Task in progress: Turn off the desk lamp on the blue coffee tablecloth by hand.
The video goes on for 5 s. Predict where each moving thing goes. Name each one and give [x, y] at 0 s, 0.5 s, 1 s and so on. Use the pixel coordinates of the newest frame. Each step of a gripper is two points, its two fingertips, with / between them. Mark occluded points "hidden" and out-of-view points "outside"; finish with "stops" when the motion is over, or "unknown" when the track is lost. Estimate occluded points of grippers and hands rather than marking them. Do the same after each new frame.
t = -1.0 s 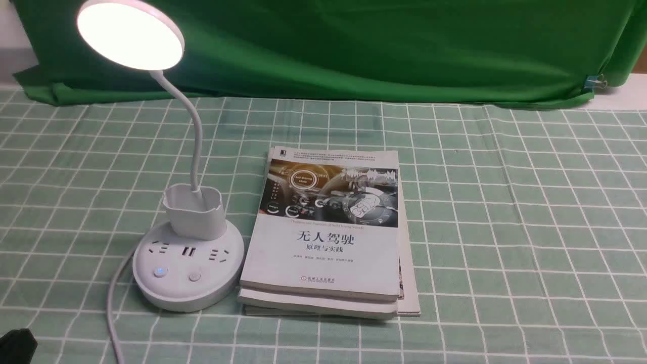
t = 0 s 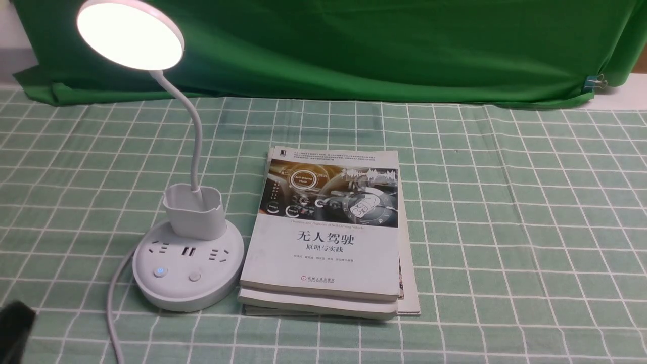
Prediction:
robot's left gripper: [20, 315]/[22, 315] [3, 285]/[5, 284] [91, 302]/[94, 301] [172, 301]/[174, 302] [191, 272]/[192, 273] [190, 275]/[192, 275] [195, 268]/[197, 268] [195, 279]/[196, 280] [192, 266]/[194, 267] [194, 283]/[196, 283] [188, 254]/[190, 254]

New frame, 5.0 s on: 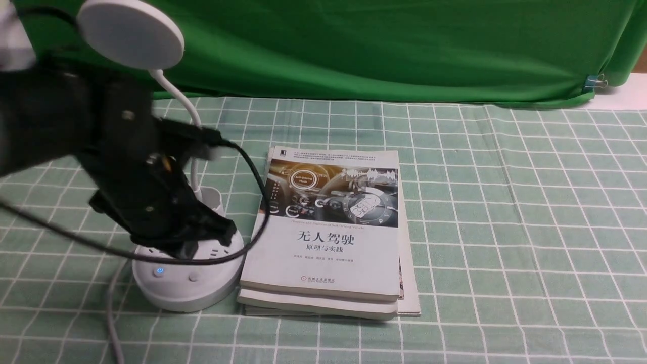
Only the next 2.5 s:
robot's left gripper: [188, 254]/[190, 254] [128, 253]/[131, 254] [103, 296]/[106, 297] [84, 297]/[86, 297] [9, 332]/[11, 332] [15, 343]/[17, 343]

